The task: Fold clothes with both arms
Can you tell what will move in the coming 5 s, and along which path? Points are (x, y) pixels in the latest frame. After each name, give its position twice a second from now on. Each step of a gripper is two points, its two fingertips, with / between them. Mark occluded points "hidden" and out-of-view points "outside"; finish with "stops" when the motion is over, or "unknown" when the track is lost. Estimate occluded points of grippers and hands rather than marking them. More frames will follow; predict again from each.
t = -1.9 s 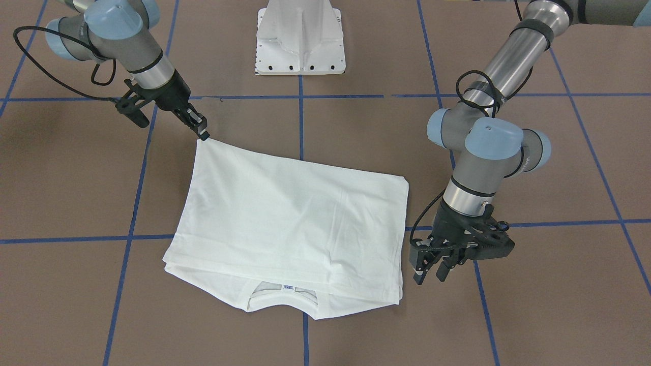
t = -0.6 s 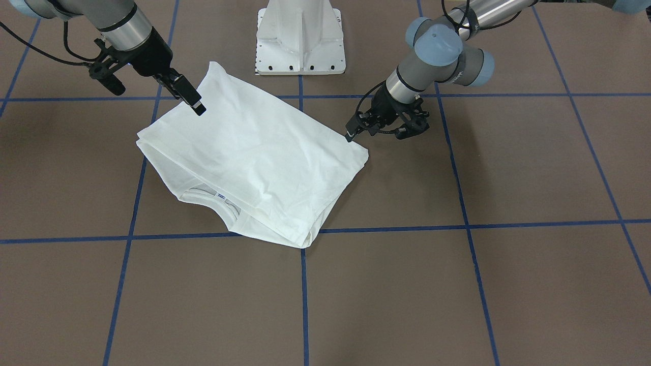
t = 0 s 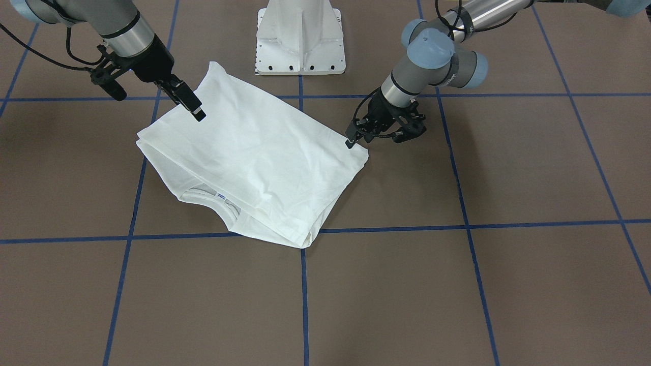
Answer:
white t-shirt: (252, 159) (266, 174) (279, 189) (292, 204) (298, 211) stops
robot's left gripper: (365, 143)/(348, 148) (361, 150)/(352, 153) (371, 170)/(371, 170) (379, 258)/(379, 259) (383, 282)/(368, 289) (388, 267)/(368, 275) (388, 265)/(369, 273) (389, 265)/(369, 273) (389, 264)/(370, 272) (388, 263)/(369, 271) (384, 242)/(365, 249)
robot's right gripper: (202, 119)/(182, 104) (202, 119)/(182, 104) (203, 119)/(183, 104) (207, 120)/(186, 105) (232, 130)/(210, 116) (260, 134)/(241, 120) (261, 130)/(241, 115) (259, 128)/(239, 112) (255, 128)/(237, 113) (248, 123)/(246, 122) (242, 116)/(241, 115)

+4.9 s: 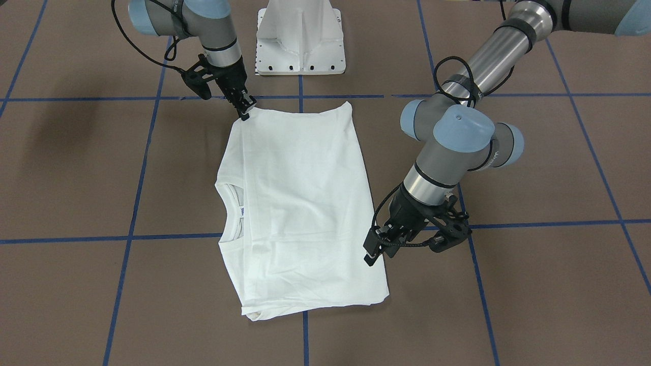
white t-shirt: (299, 211) (294, 206) (292, 204) (291, 202) (288, 192) (281, 170) (275, 148) (279, 171) (284, 199) (285, 209) (285, 215)
robot's left gripper: (387, 256)/(368, 264) (362, 176)/(345, 181) (349, 114)/(333, 118) (343, 98)/(330, 103) (335, 99)/(334, 100) (331, 68)/(330, 69) (329, 56)/(328, 56) (330, 138)/(329, 138) (346, 222)/(346, 222) (431, 269)/(406, 276) (499, 260)/(459, 263)
robot's right gripper: (246, 119)/(244, 118) (237, 111)/(236, 110) (235, 106)/(234, 105) (236, 104)/(235, 103) (237, 103)/(236, 102) (232, 72)/(231, 71) (224, 58)/(223, 58) (224, 132)/(223, 131) (226, 200)/(225, 199) (162, 274)/(142, 262) (81, 292)/(44, 275)

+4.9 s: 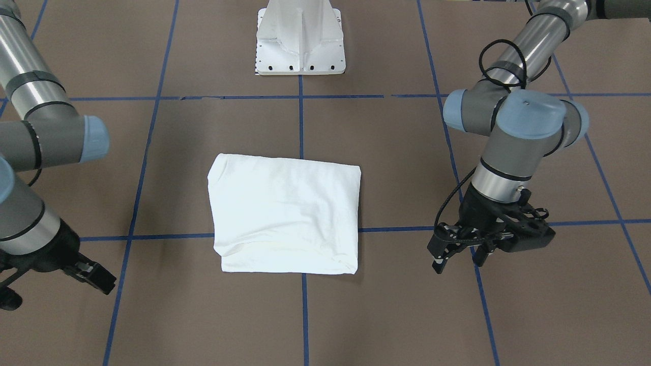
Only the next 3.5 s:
robot's left gripper: (476, 264)/(438, 270) (585, 250)/(540, 244) outside outside outside outside outside outside
robot's right gripper: (110, 289)/(74, 272) outside outside outside outside outside outside outside

